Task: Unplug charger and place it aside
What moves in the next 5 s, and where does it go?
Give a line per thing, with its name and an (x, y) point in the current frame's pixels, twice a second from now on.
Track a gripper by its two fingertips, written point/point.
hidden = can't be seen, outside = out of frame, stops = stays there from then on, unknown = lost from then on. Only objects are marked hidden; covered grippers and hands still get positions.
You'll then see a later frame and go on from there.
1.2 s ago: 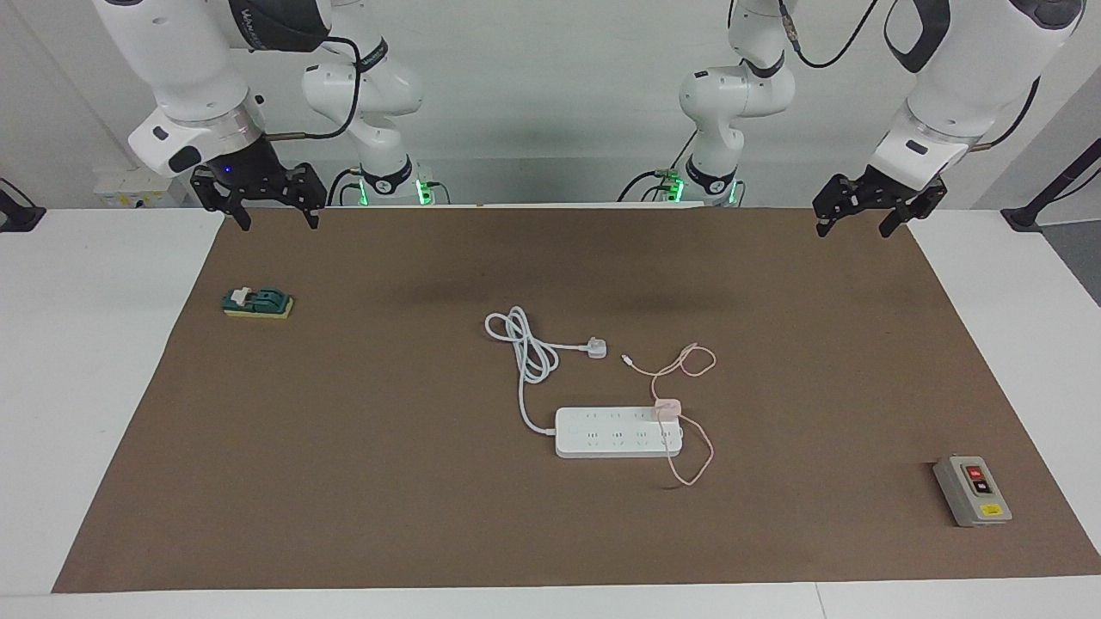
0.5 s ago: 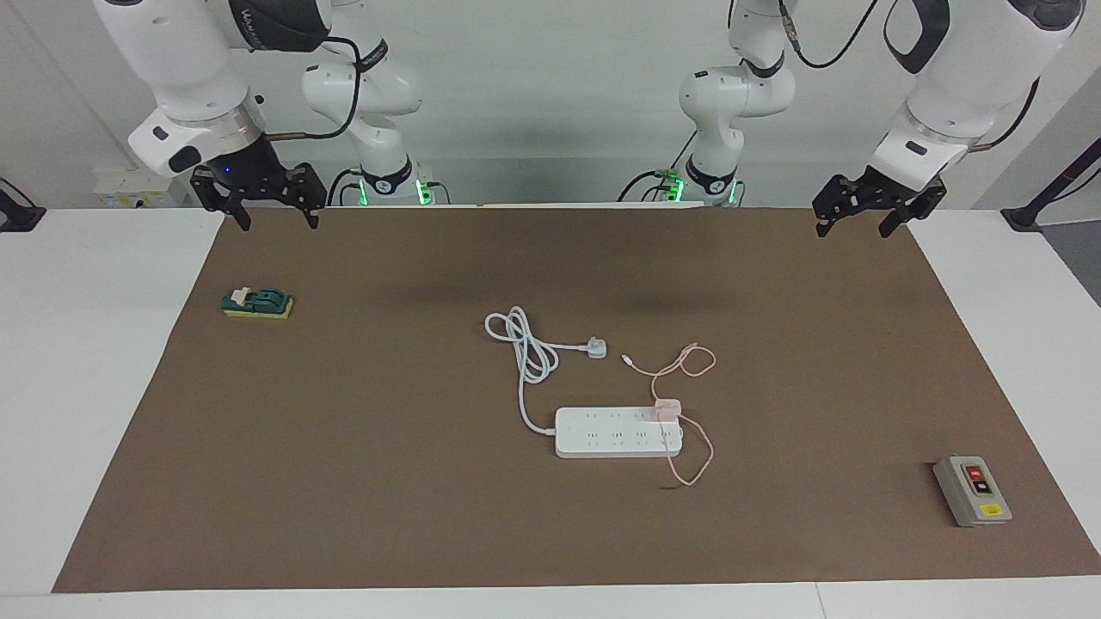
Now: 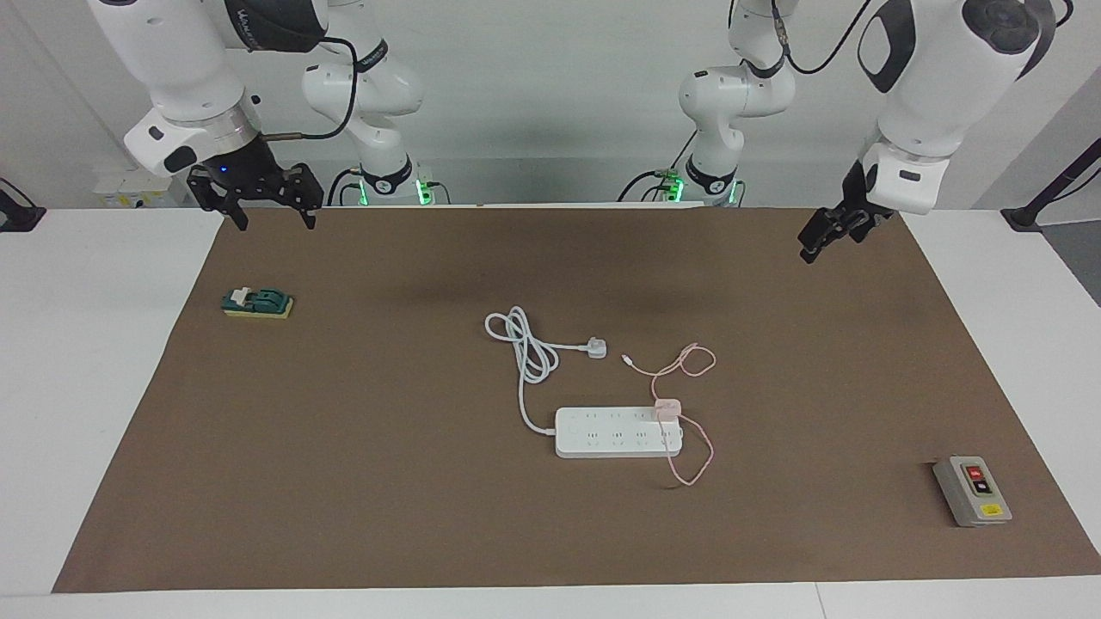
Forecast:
pink charger with cable: (667, 409) (667, 409) (667, 409) (667, 409) (667, 409) (667, 409) (666, 407) (666, 406) (666, 406) (666, 406) (719, 384)
robot's left gripper: (816, 252)/(863, 235) (800, 331)/(811, 289) (754, 372)/(749, 326) (710, 413)/(699, 367) (690, 433)/(678, 388) (679, 432)/(667, 387) (669, 423)/(664, 400) (669, 420)/(665, 406) (668, 420)/(665, 406) (669, 420)/(666, 406) (712, 413)/(708, 397)
robot's right gripper: (248, 225)/(310, 223) (257, 224)/(316, 228) (407, 267)/(444, 291) (530, 315)/(553, 350) (571, 365)/(587, 406) (575, 401)/(586, 445) (577, 400)/(588, 445) (574, 406)/(586, 451) stops

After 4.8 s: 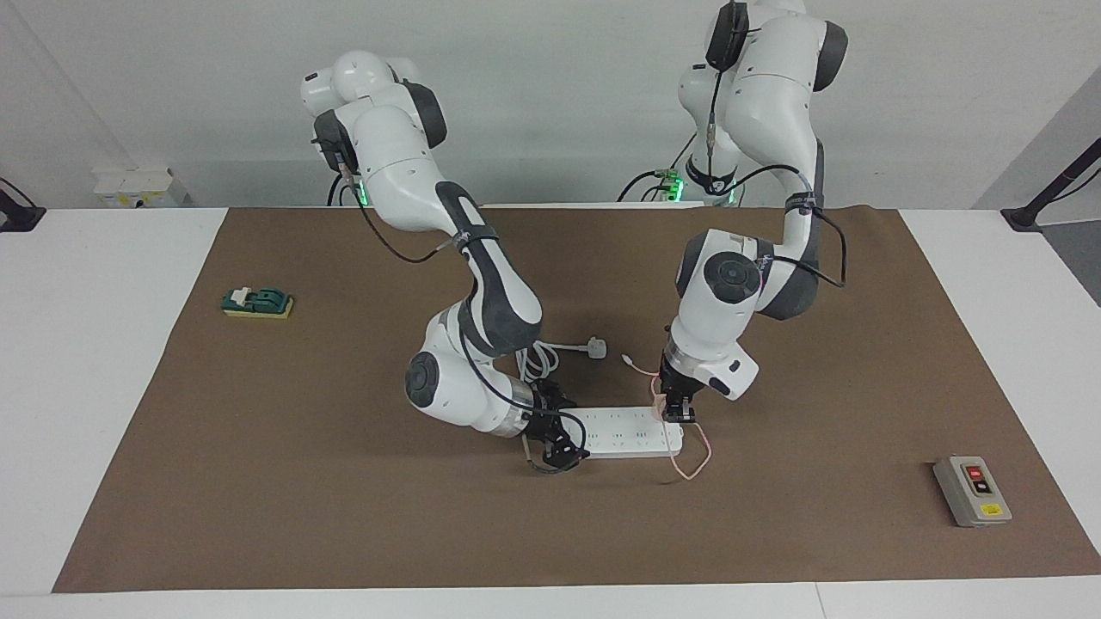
pink charger with cable: (666, 406) (796, 353) (859, 322) (889, 302) (891, 290) (846, 351) (817, 389) stops
robot's left gripper: (673, 418)/(670, 403) (792, 374)/(789, 358) (894, 319)/(896, 305) (885, 314)/(890, 301) (887, 317)/(906, 281) (888, 315)/(908, 281) (890, 298)/(920, 271) (872, 235)/(920, 223) (858, 195)/(912, 189) (851, 196)/(908, 194) (841, 212)/(897, 212)
robot's right gripper: (574, 410)/(585, 453) (574, 410)/(585, 453) (574, 404)/(585, 450) (499, 345)/(522, 388) (379, 300)/(421, 323) (291, 282)/(351, 286) (235, 238)/(300, 236) (229, 220)/(291, 218) stops

